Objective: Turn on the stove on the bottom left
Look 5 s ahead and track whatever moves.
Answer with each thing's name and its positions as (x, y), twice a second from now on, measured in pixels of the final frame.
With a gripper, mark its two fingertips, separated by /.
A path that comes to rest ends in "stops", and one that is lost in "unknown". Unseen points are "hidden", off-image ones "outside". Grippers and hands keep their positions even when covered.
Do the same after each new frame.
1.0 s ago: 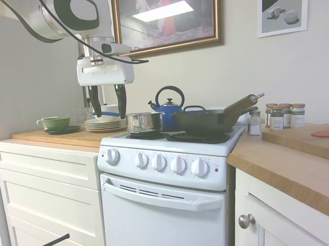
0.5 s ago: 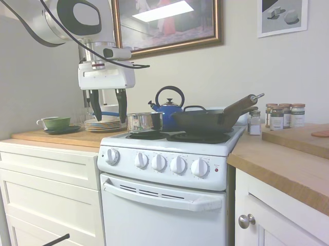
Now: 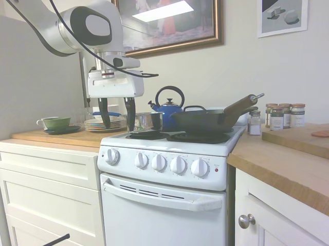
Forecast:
robot gripper with black fingers: (108, 128)/(131, 131) (115, 133)/(138, 135) (121, 138)/(144, 140) (127, 140)/(145, 142) (130, 140)/(140, 141) (133, 141)/(137, 142) (135, 146)/(139, 147) (138, 150)/(142, 151) (140, 154)/(144, 154) stops

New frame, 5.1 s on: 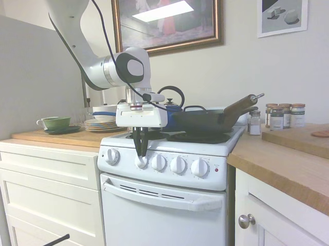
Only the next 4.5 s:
robot gripper with black fingers: (139, 156)/(143, 156) (136, 159)/(139, 160) (132, 163)/(134, 164) (131, 165)/(133, 166) (132, 167)/(134, 167) (132, 167)/(134, 167) (131, 169)/(133, 169) (126, 169)/(129, 169) (124, 157)/(127, 157) (120, 152)/(128, 152)

